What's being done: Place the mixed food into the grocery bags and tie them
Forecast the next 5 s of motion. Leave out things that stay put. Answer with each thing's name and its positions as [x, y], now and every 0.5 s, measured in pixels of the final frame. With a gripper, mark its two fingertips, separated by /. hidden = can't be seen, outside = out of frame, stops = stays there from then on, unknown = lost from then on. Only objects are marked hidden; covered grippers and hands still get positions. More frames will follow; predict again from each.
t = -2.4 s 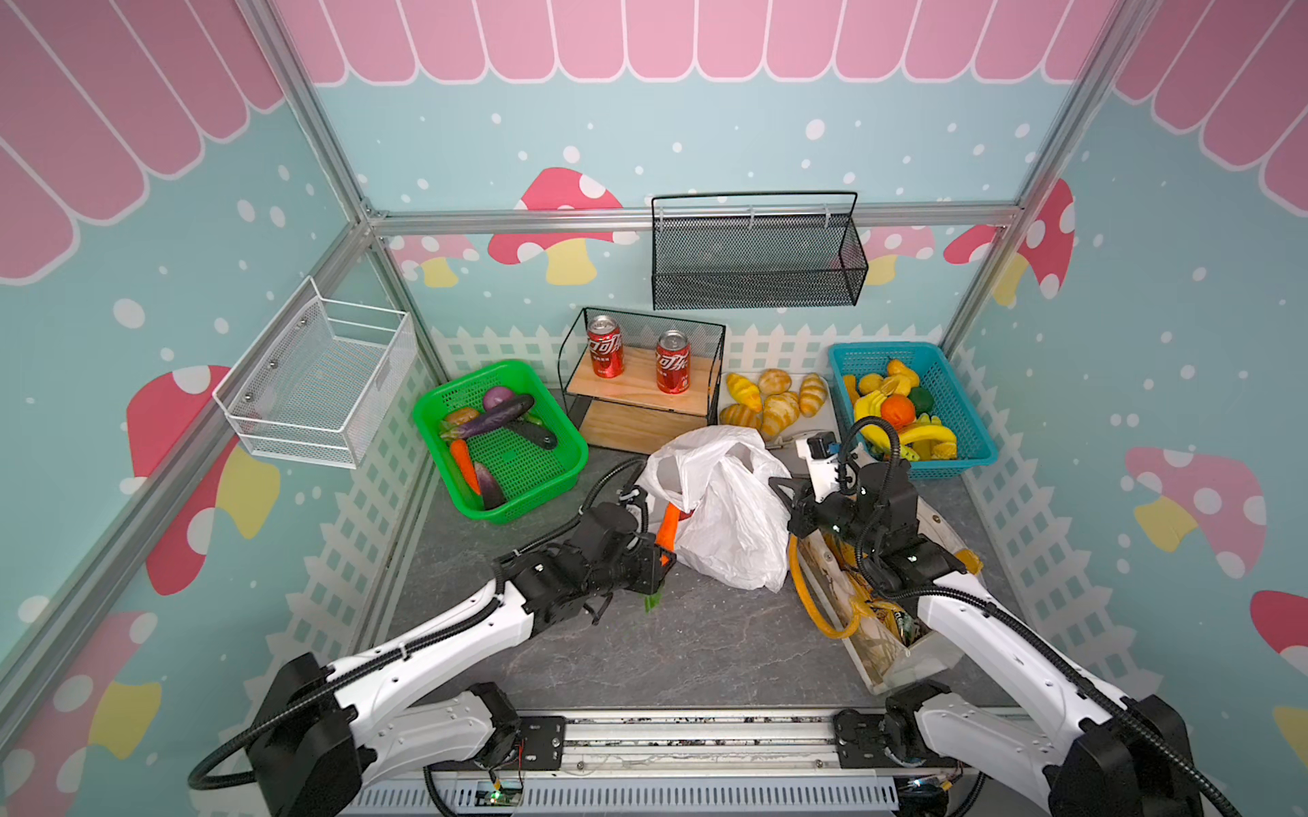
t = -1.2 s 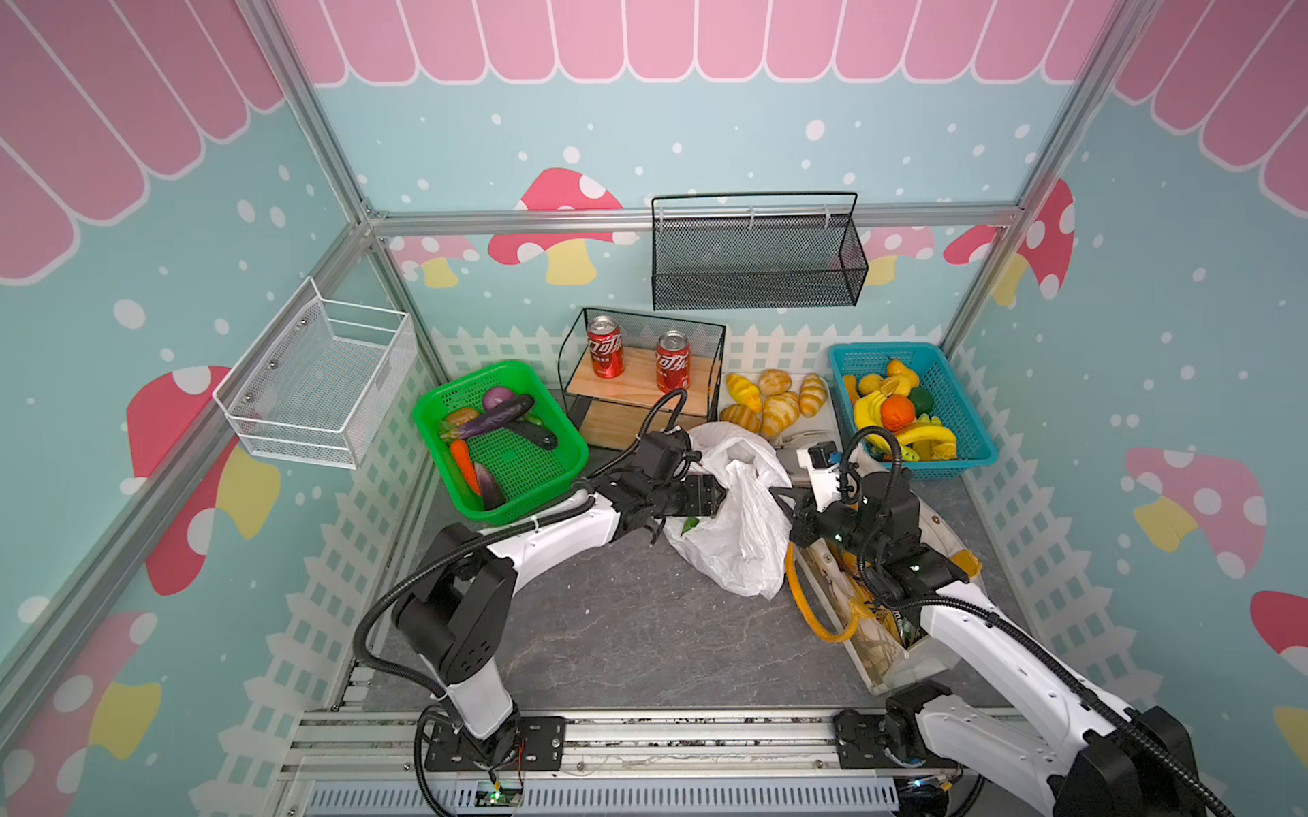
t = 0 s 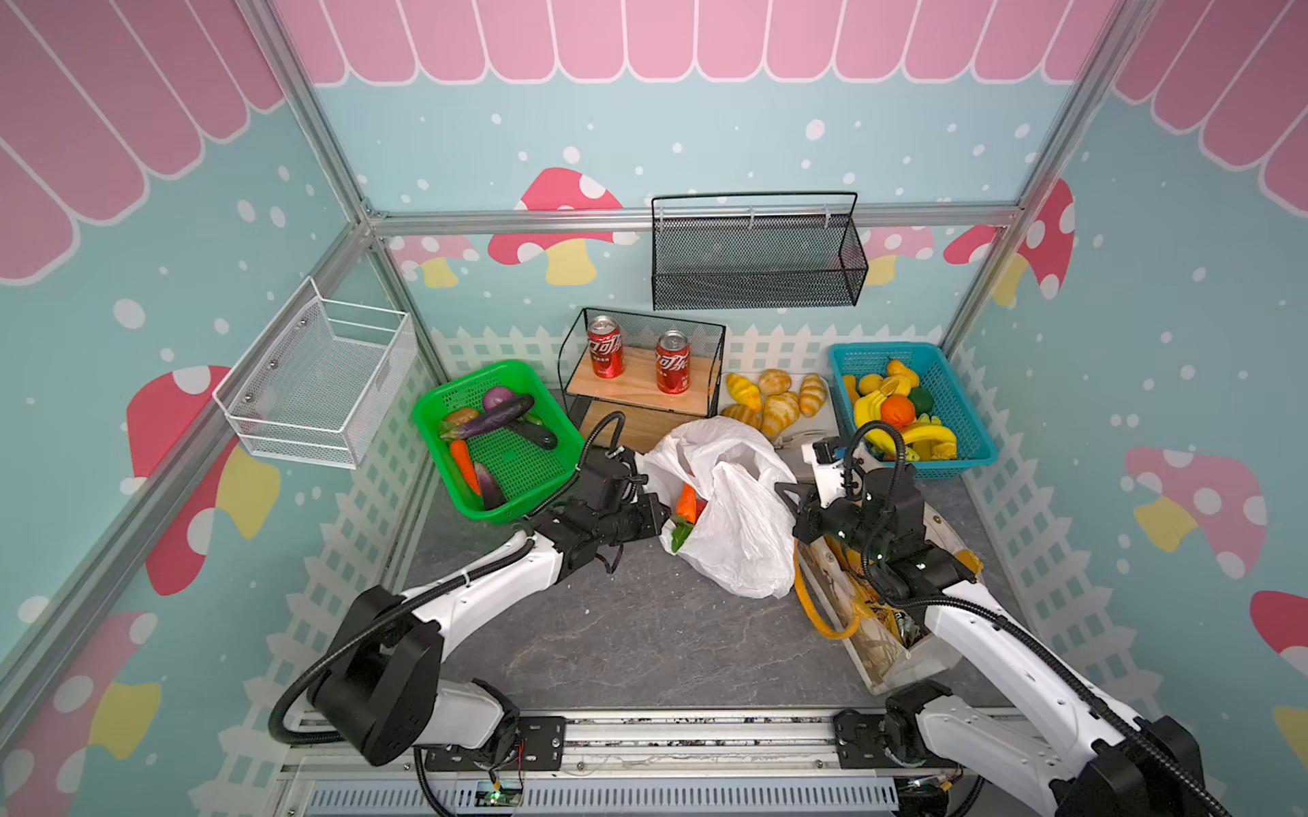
white plastic grocery bag: [728, 502] [715, 499] [703, 496] [691, 492] [691, 488] [691, 484] [697, 494] stops
robot's left gripper: [668, 512]/[671, 512] [667, 525]/[667, 525] [672, 545]/[673, 545] [663, 537]/[665, 537] [663, 533]/[664, 533] [663, 534]/[664, 534] [657, 532]/[663, 532] [598, 501]/[630, 511] [606, 489]/[652, 514] [634, 480]/[652, 493] [645, 452]/[645, 453]
robot's right gripper: [778, 483]/[779, 483] [779, 435]/[779, 435] [712, 421]/[718, 418] [727, 434]/[764, 414] [685, 499]/[716, 462] [691, 478]/[714, 449] [717, 456]/[718, 455] [768, 448]/[769, 448] [760, 453]/[761, 452] [757, 458]/[758, 458] [768, 435]/[768, 435]

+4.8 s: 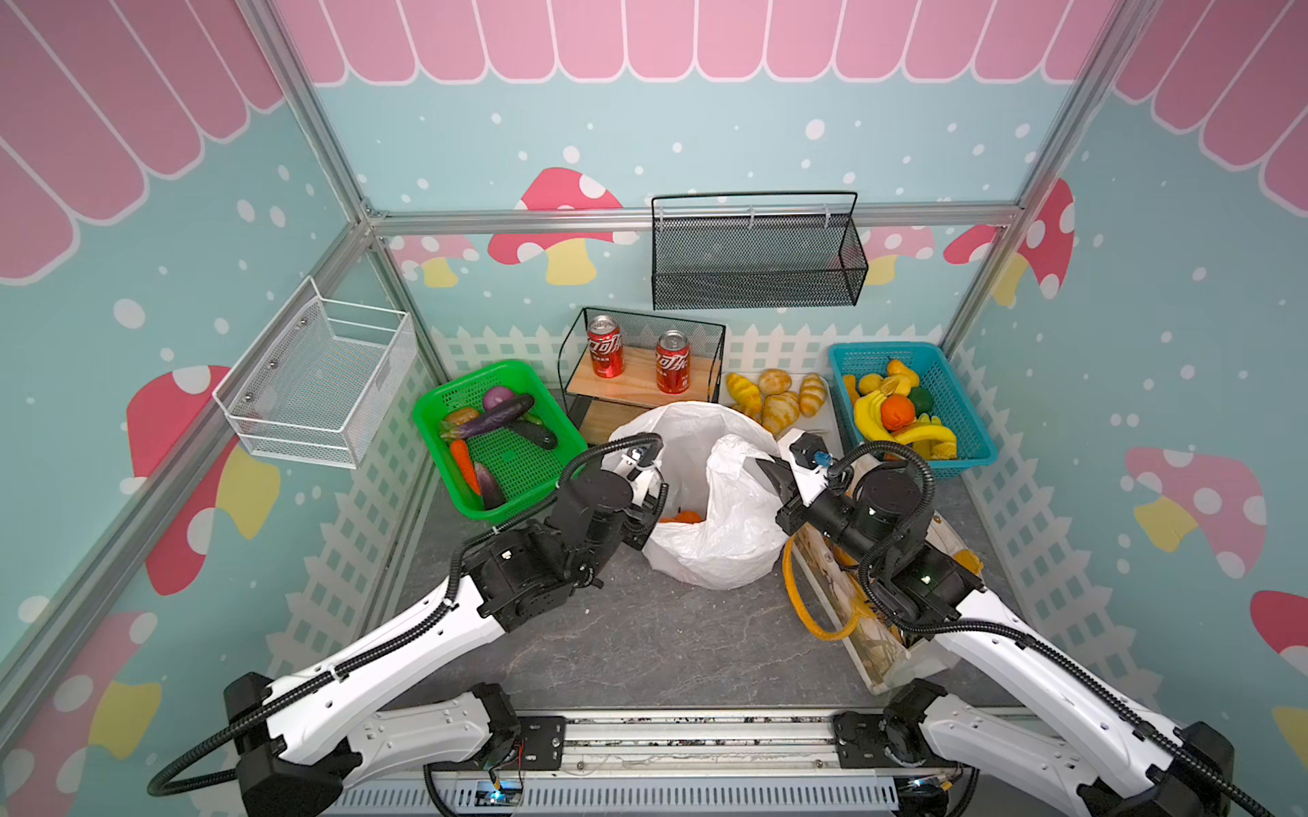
robot's left gripper: [647, 475]/[647, 475] [655, 439]/[655, 439] [626, 418]/[627, 418] [623, 408]/[623, 408] [632, 410]/[632, 410] [633, 410]/[633, 410] [632, 410]/[632, 410] [626, 408]/[627, 408] [579, 394]/[579, 394] [574, 403]/[575, 403] [565, 405]/[597, 416]
robot's right gripper: [759, 456]/[759, 456] [786, 402]/[786, 402] [758, 403]/[759, 403] [766, 399]/[787, 385] [779, 451]/[807, 419] [757, 444]/[780, 407] [710, 418]/[738, 390] [739, 398]/[739, 398] [805, 362]/[805, 362] [826, 368]/[826, 368] [815, 367]/[816, 367]

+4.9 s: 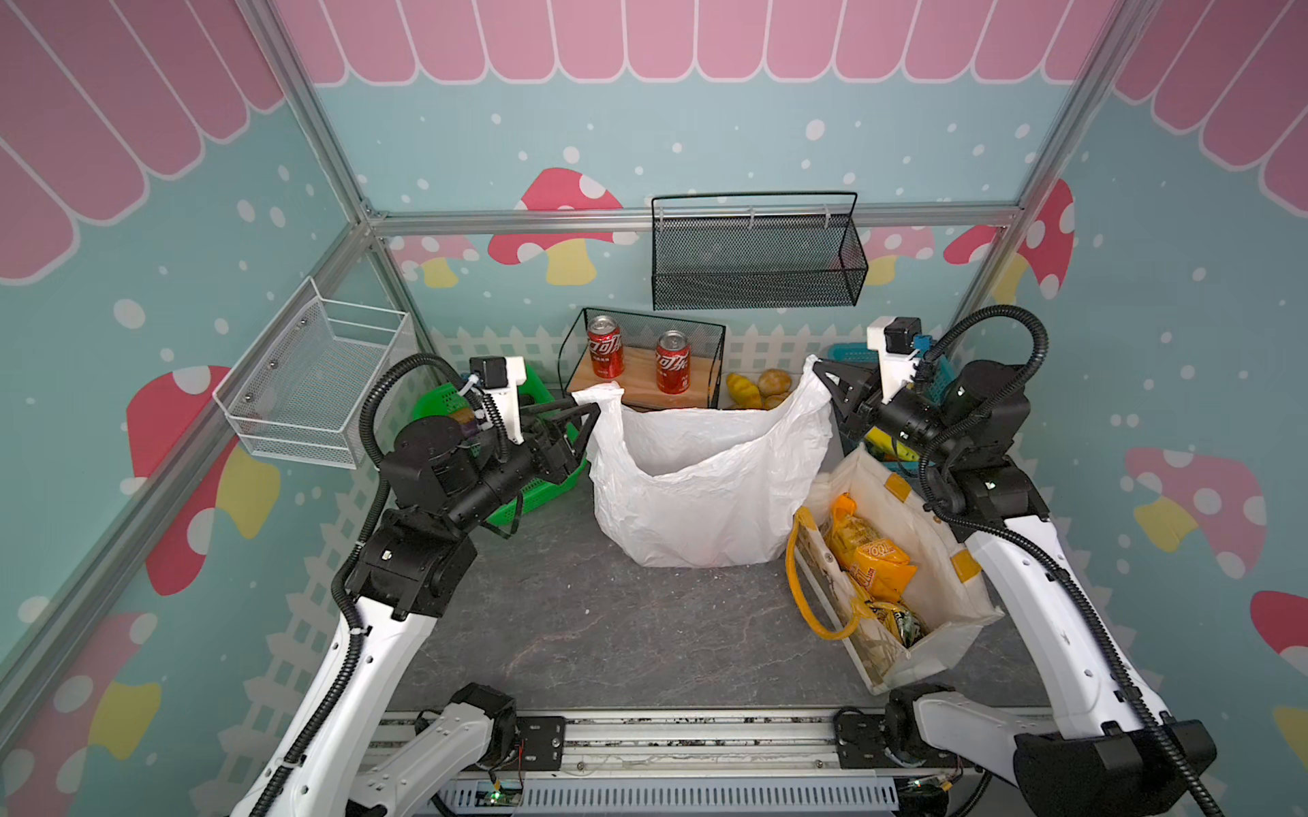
white plastic grocery bag: [707, 478] [711, 478] [713, 478] [713, 478] [709, 480] [707, 478] [710, 479] [708, 482] [699, 487] [694, 506] [697, 504]
robot's left gripper: [573, 403]/[597, 408] [566, 396]/[607, 429] [610, 387]/[636, 426] [626, 386]/[626, 386] [600, 393]/[600, 393] [624, 402]/[624, 402] [627, 402]/[627, 403] [627, 400]/[627, 400] [632, 405]/[632, 405] [630, 425]/[644, 437] [637, 444]/[647, 458]
robot's right gripper: [817, 367]/[818, 367] [813, 368]/[814, 368] [813, 368]/[814, 368] [824, 366]/[824, 366] [841, 365]/[842, 365] [769, 360]/[813, 330] [658, 451]/[681, 402] [625, 457]/[646, 411] [631, 464]/[632, 461] [642, 494]/[642, 494] [641, 496]/[641, 495]

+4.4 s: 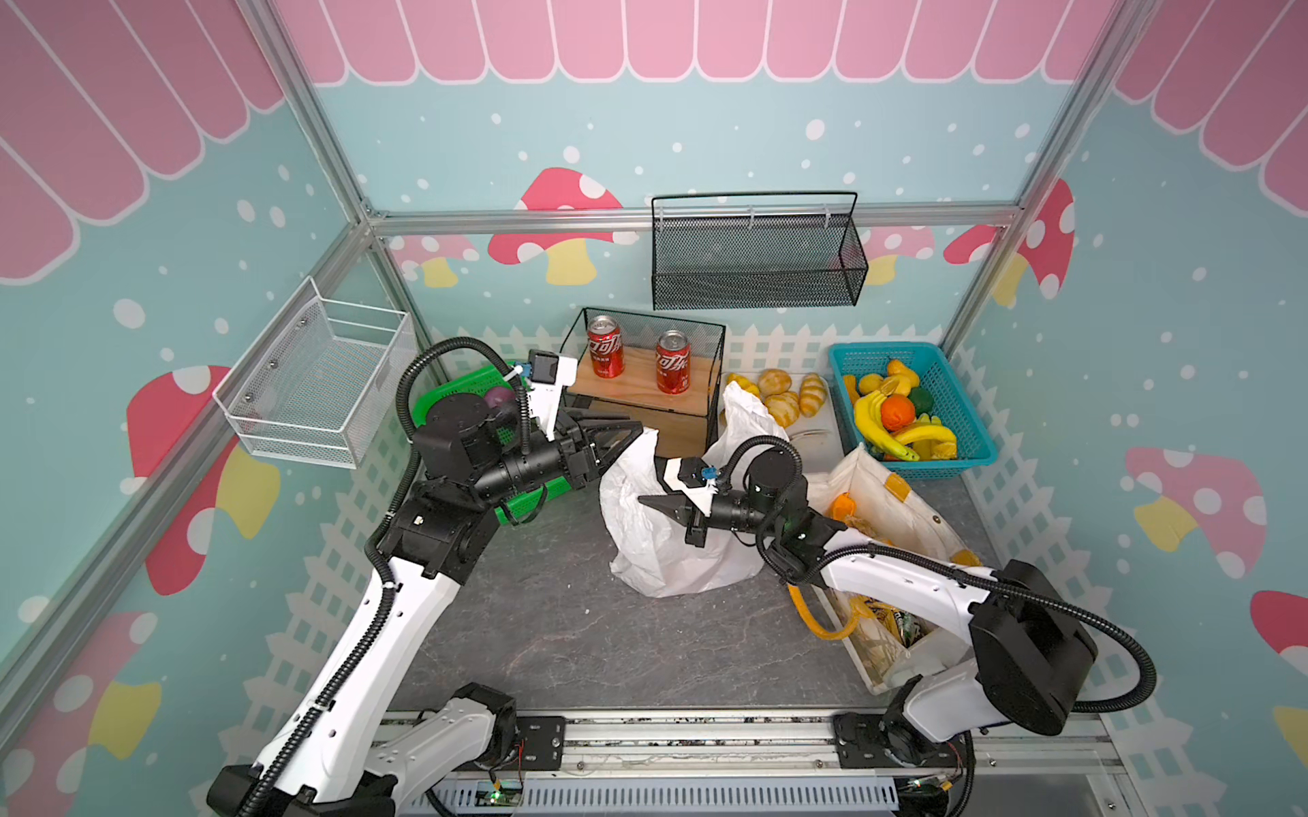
robot's left gripper: [630, 419]/[641, 428] [629, 436]/[646, 459] [651, 443]/[652, 443] [659, 442]/[659, 442] [659, 443]/[659, 443] [659, 438]/[659, 438] [657, 434]/[657, 434] [641, 424]/[642, 424] [639, 422]/[639, 422] [634, 421]/[635, 421] [609, 400]/[624, 404]
robot's right gripper: [641, 494]/[641, 493] [641, 496]/[641, 496] [645, 508]/[668, 466] [605, 465]/[647, 436] [642, 462]/[666, 456] [629, 469]/[666, 453] [628, 476]/[665, 458] [646, 501]/[691, 461] [742, 426]/[791, 397] [752, 418]/[755, 415] [759, 449]/[759, 449]

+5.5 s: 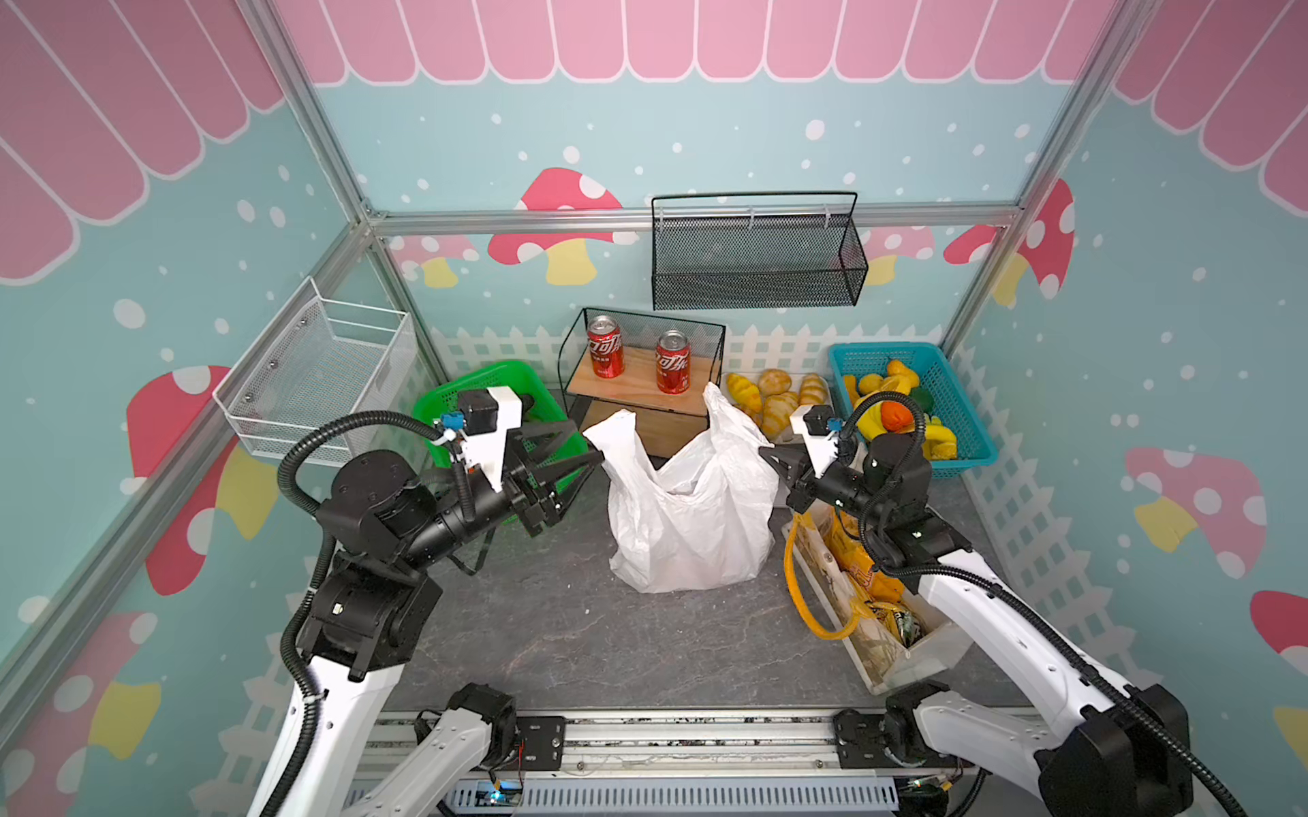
robot's left gripper: [579, 426]/[604, 454] [705, 460]/[720, 490] [698, 402]/[718, 436] [720, 407]/[730, 431] [746, 436]/[747, 436] [740, 437]/[740, 437] [743, 438]/[743, 438] [740, 444]/[740, 444] [736, 437]/[736, 437] [740, 433]/[740, 433] [711, 412]/[729, 418]
robot's right gripper: [762, 448]/[763, 448] [763, 449]/[763, 449] [763, 452]/[764, 451] [763, 452]/[763, 452] [762, 469]/[788, 447] [733, 479]/[777, 440] [708, 452]/[759, 420] [728, 452]/[755, 444] [714, 458]/[757, 439] [726, 435]/[747, 432] [726, 460]/[727, 459]

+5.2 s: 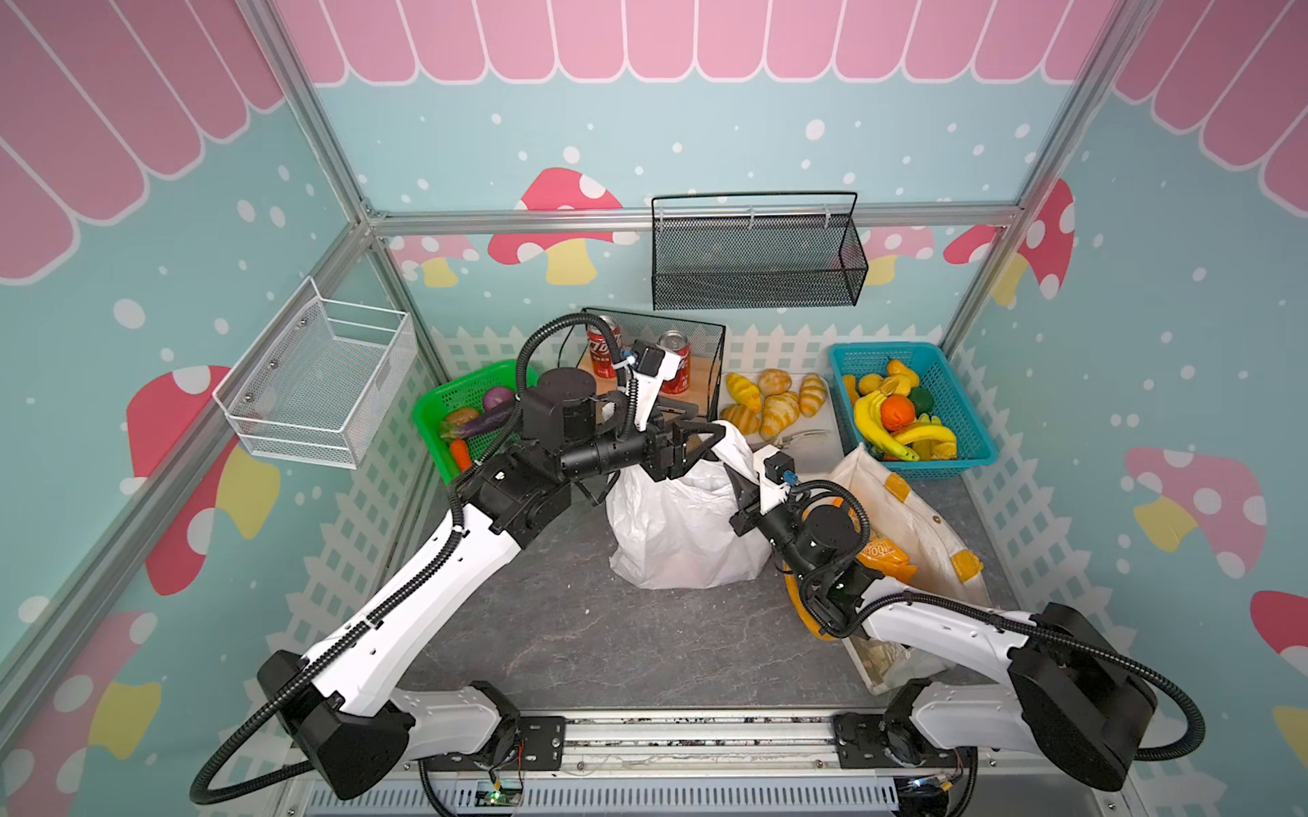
robot's left gripper: [699, 411]/[723, 431] [706, 411]/[721, 455] [728, 438]/[732, 455] [731, 444]/[732, 444] [733, 445]/[733, 445] [732, 430]/[737, 450] [692, 436]/[707, 483] [601, 451]/[632, 486] [599, 426]/[624, 458] [620, 416]/[639, 455] [626, 422]/[640, 449]
robot's right gripper: [727, 460]/[728, 459] [725, 464]/[725, 463] [722, 462]/[722, 462] [729, 474]/[764, 437] [723, 470]/[737, 437] [730, 457]/[731, 456] [737, 441]/[738, 441] stops

